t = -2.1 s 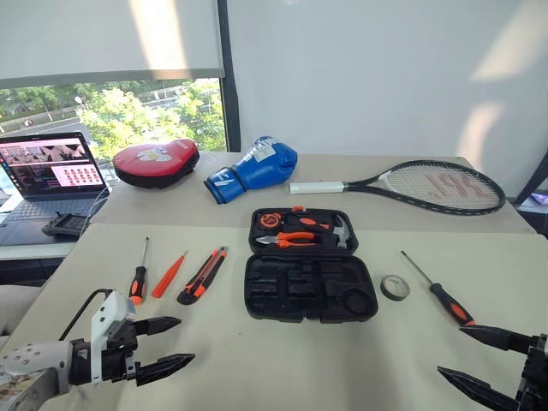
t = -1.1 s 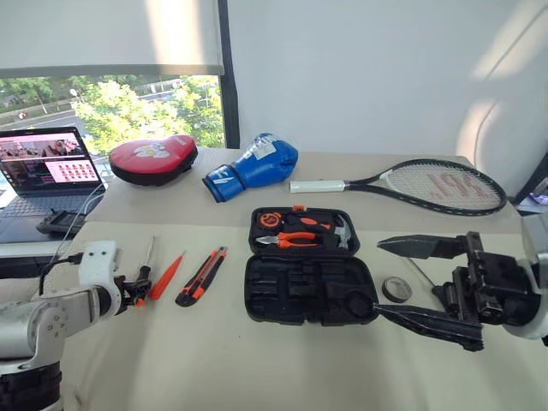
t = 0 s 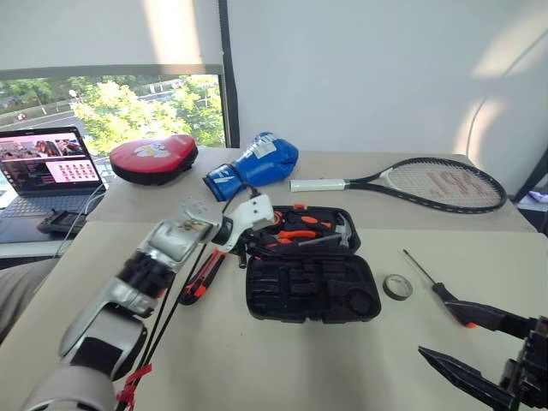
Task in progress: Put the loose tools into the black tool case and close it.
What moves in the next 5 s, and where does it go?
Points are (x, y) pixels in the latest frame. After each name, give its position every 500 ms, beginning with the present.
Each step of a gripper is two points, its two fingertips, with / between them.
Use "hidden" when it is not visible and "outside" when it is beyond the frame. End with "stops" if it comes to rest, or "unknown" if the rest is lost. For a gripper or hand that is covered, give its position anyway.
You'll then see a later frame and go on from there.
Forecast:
black and orange screwdriver: (289, 246) (291, 261) (291, 263) (295, 259) (291, 261) (287, 262) stops
black and orange screwdriver: (446, 297) (446, 297) (446, 297) (446, 297) (446, 297) (446, 297) (446, 297) (440, 292) (396, 268) (318, 263) (322, 272)
left gripper: (276, 247)/(282, 256) (278, 257)/(282, 267) (278, 259)/(282, 270) (281, 258)/(285, 269) (280, 259)/(284, 268) (282, 258)/(285, 265) (296, 252)/(301, 264) (310, 263)/(317, 300) (286, 258)/(296, 293) (234, 269)/(242, 301) (234, 269)/(244, 300)
right gripper: (444, 303)/(418, 348) (470, 302)/(439, 342) (470, 272)/(446, 313) (464, 279)/(441, 320) (457, 279)/(431, 316) (446, 280)/(417, 311) (444, 276)/(415, 297) (442, 290)/(432, 298) (410, 270)/(400, 279) (337, 260)/(331, 271) (339, 268)/(333, 279)

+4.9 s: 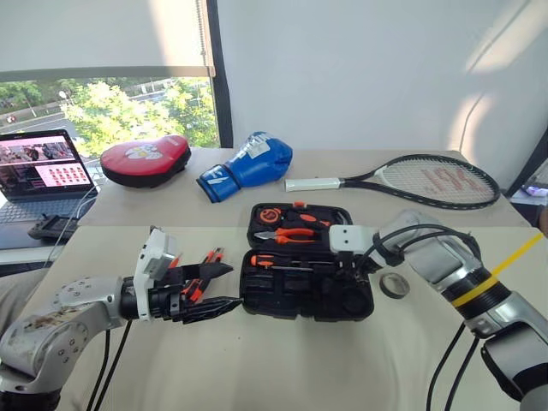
black and orange screwdriver: (283, 260) (281, 261) (273, 264) (271, 265) (273, 265) (274, 265) (275, 265) (277, 265) stops
black and orange screwdriver: (322, 271) (319, 275) (313, 280) (311, 282) (313, 283) (314, 283) (315, 283) (317, 283) (320, 283) stops
orange voltage tester pen: (164, 279) (164, 279) (164, 279) (164, 279) (164, 279) (164, 276) (171, 271) (218, 275) (265, 278) (273, 277) (273, 278)
black tool case: (305, 265) (301, 267) (295, 270) (292, 272) (293, 273) (294, 273) (294, 273) (297, 273) (299, 272) stops
left gripper: (234, 269)/(243, 301) (234, 267)/(244, 298) (232, 264)/(243, 293) (215, 261)/(229, 286) (180, 257)/(202, 273) (150, 267)/(171, 275) (158, 279)/(166, 285) (200, 275)/(207, 283) (243, 271)/(248, 280) (249, 269)/(253, 278) (250, 270)/(253, 280)
right gripper: (339, 267)/(333, 278) (332, 269)/(325, 280) (316, 270)/(308, 281) (309, 267)/(303, 280) (318, 264)/(311, 283) (336, 258)/(325, 295) (339, 256)/(325, 301) (367, 275)/(347, 319) (394, 293)/(369, 336) (402, 295)/(378, 339) (404, 289)/(384, 335)

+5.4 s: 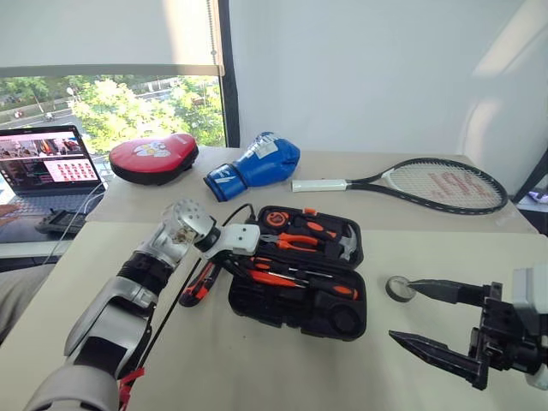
orange voltage tester pen: (273, 279) (275, 291) (279, 289) (279, 286) (279, 286) (279, 287) (278, 288) (275, 290) stops
orange and black utility knife: (205, 277) (205, 277) (205, 277) (205, 277) (205, 277) (205, 277) (205, 277) (207, 279) (207, 280) (207, 277) (256, 286)
left gripper: (250, 271)/(253, 281) (249, 282)/(252, 291) (257, 279)/(257, 290) (258, 277)/(258, 287) (265, 277)/(266, 286) (274, 277)/(275, 285) (283, 277)/(285, 283) (275, 284)/(277, 290) (224, 243)/(241, 255) (203, 267)/(218, 277) (243, 283)/(250, 298)

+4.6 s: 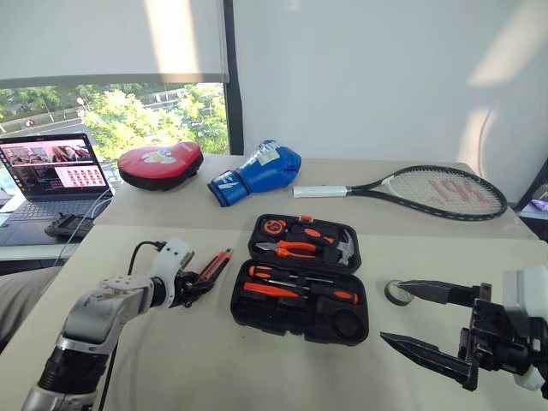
orange and black utility knife: (207, 277) (268, 288) (281, 303) (282, 311) stops
roll of black tape: (399, 289) (399, 289) (399, 289) (399, 289) (399, 289) (399, 289) (399, 289) (399, 289) (399, 289) (389, 276) (349, 320)
left gripper: (201, 276)/(214, 284) (254, 284)/(259, 301) (259, 294)/(263, 314) (255, 300)/(257, 318) (273, 292)/(277, 296) (275, 296)/(277, 301) (273, 286)/(276, 305) (271, 273)/(274, 310) (266, 274)/(271, 313) stops
right gripper: (396, 285)/(380, 334) (412, 287)/(392, 335) (421, 293)/(400, 342) (424, 297)/(404, 348) (420, 297)/(400, 347) (415, 301)/(393, 351) (414, 292)/(393, 329) (414, 281)/(394, 302) (402, 281)/(390, 297) (394, 272)/(380, 283) (355, 319)/(342, 332)

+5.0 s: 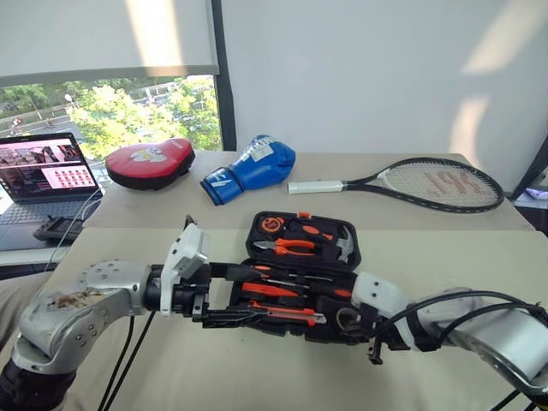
roll of black tape: (349, 320) (348, 323) (348, 323) (347, 322) (347, 314) (347, 316) (344, 333) hidden hidden hidden hidden
black tool case: (302, 279) (302, 279) (302, 279) (299, 278) (300, 271) (303, 264) (300, 293) (296, 296) (295, 276) (295, 259) (292, 259)
left gripper: (265, 274)/(269, 313) (252, 268)/(264, 300) (234, 228)/(256, 236) (245, 231)/(252, 235) (247, 228)/(253, 234) (242, 226)/(245, 231) (226, 249)/(232, 264) (214, 258)/(224, 288) (226, 260)/(236, 295) (250, 257)/(261, 297) (276, 277)/(283, 311)
right gripper: (355, 319)/(342, 332) (343, 310)/(334, 327) (360, 239)/(350, 242) (359, 245)/(352, 248) (357, 241)/(351, 245) (368, 246)/(364, 251) (376, 301)/(370, 315) (372, 330)/(364, 352) (359, 291)/(353, 304) (360, 259)/(354, 267) (347, 277)/(325, 292)

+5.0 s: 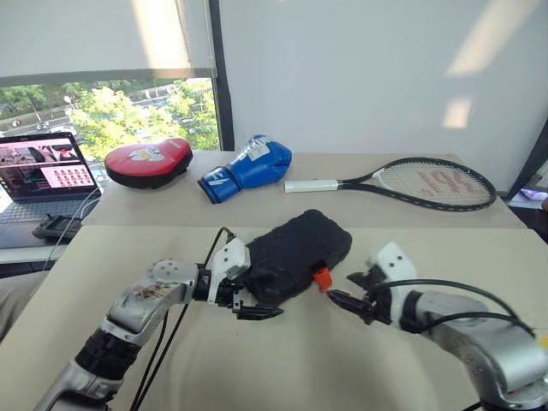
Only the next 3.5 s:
black tool case: (292, 259) (292, 259) (290, 258) (287, 257) (287, 256) (281, 253) stops
right gripper: (347, 277)/(325, 292) (333, 275)/(313, 287) (330, 277)/(314, 285) (324, 270)/(307, 281) (327, 276)/(318, 287) (315, 265)/(309, 275) (313, 265)/(306, 272) (314, 273)/(307, 277)

